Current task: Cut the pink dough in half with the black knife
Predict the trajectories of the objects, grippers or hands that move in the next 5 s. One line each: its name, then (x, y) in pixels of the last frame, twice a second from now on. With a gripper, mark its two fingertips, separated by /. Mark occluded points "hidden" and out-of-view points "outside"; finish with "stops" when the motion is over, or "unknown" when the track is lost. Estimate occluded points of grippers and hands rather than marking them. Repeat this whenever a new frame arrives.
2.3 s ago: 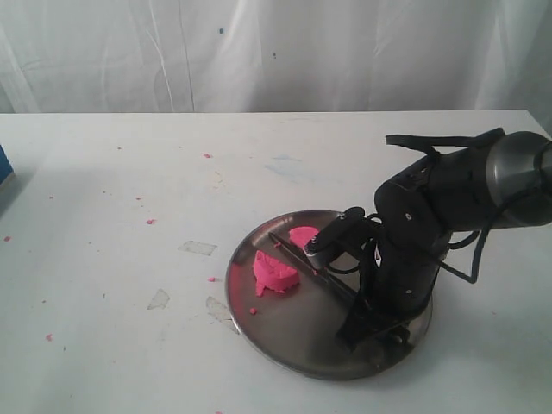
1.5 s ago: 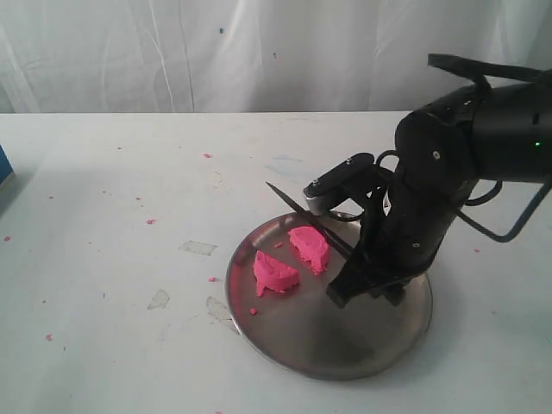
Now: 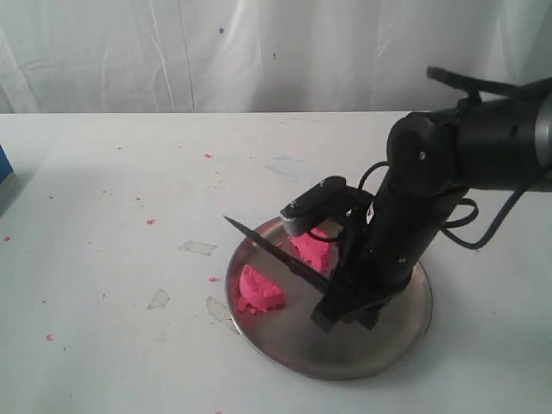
black knife: (304, 272) (377, 171) (382, 219) (372, 260) (367, 267) (361, 269) stops
robot's right gripper: (340, 319)/(350, 308) (425, 196)/(440, 184) (409, 275)/(424, 269) (391, 310)/(405, 304) (387, 307)/(400, 302) (385, 318)/(402, 310) (384, 317)/(403, 309) (372, 278)/(391, 270) (447, 247)/(447, 247) (538, 160)/(538, 160) outside

